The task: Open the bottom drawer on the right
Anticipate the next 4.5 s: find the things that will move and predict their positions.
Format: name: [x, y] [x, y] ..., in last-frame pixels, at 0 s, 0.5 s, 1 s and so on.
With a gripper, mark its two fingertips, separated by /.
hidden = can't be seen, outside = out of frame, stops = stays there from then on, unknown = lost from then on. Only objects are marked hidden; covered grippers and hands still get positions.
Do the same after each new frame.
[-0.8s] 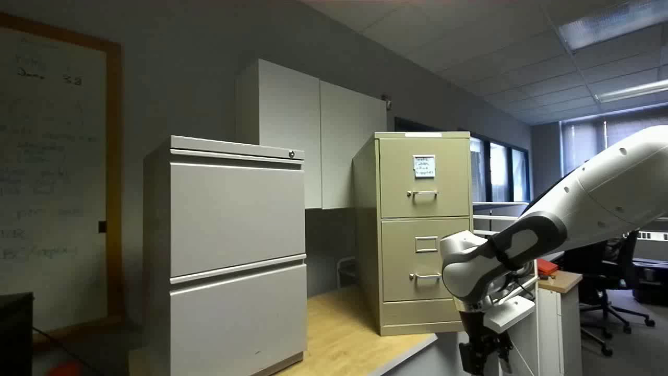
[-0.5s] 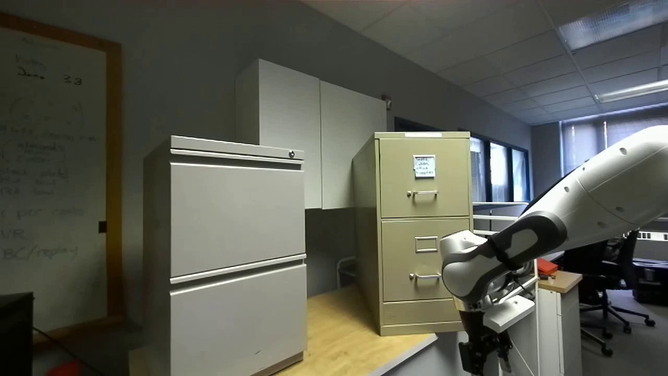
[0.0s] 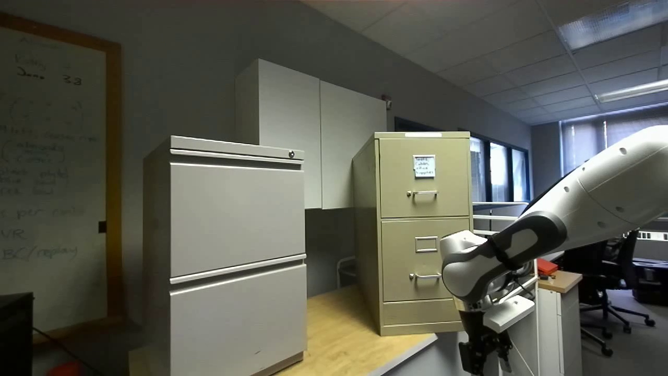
gripper: [508, 371]/outside [509, 372]/outside [488, 348]/[464, 358] [463, 312]/[438, 312] [448, 289]/[426, 281] [443, 280]/[425, 266] [447, 284]/[431, 267] [446, 284]/[431, 268] [432, 287]/[426, 279] [427, 285]/[426, 284]

